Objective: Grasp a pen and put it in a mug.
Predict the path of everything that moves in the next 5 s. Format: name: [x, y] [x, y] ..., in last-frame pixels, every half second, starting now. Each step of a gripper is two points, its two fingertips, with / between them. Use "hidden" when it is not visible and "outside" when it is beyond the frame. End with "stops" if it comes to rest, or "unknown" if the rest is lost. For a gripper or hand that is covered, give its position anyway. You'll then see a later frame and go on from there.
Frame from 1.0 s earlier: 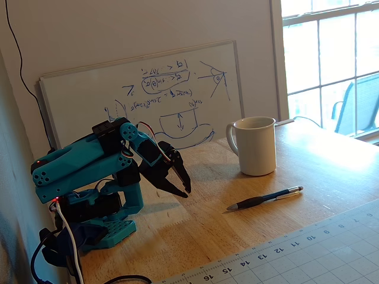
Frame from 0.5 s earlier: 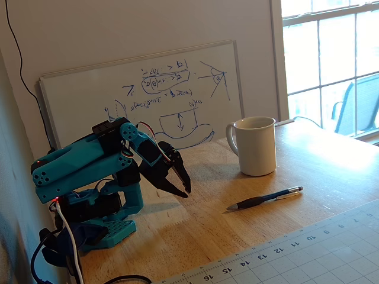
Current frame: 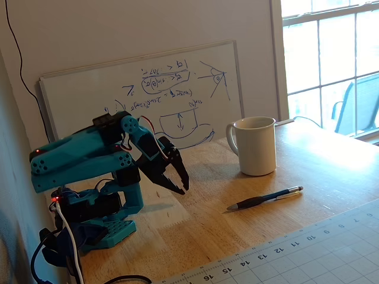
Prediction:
black and blue pen: [265, 199] [265, 199] [265, 199] [265, 199] [262, 195] [262, 191] [263, 153] [264, 93] [246, 73] [238, 74] [241, 89]
gripper: [186, 194]/[186, 193] [211, 175]/[223, 170] [248, 176]/[260, 180] [255, 196]/[264, 204] [254, 198]/[259, 202] [254, 197]/[256, 199] [265, 163]/[267, 164] [268, 95]/[271, 93] [251, 72]/[250, 67] [242, 75]/[241, 72] [248, 87]/[246, 85]

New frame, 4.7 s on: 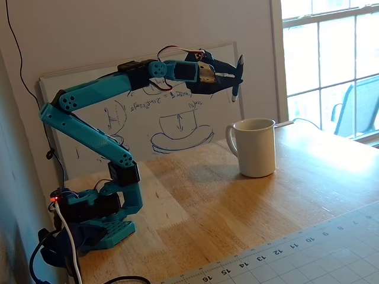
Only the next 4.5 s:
black and blue pen: [238, 78] [243, 97] [248, 115] [253, 134] [252, 134] [255, 135] [257, 135] stops
gripper: [243, 78]/[242, 74] [250, 95]/[248, 93] [252, 101]/[249, 99] [252, 101]/[246, 96] [248, 89]/[243, 78] [233, 107]/[234, 91] [206, 161]/[213, 147] [194, 190]/[203, 178] [190, 196]/[192, 194] [189, 197]/[189, 197]

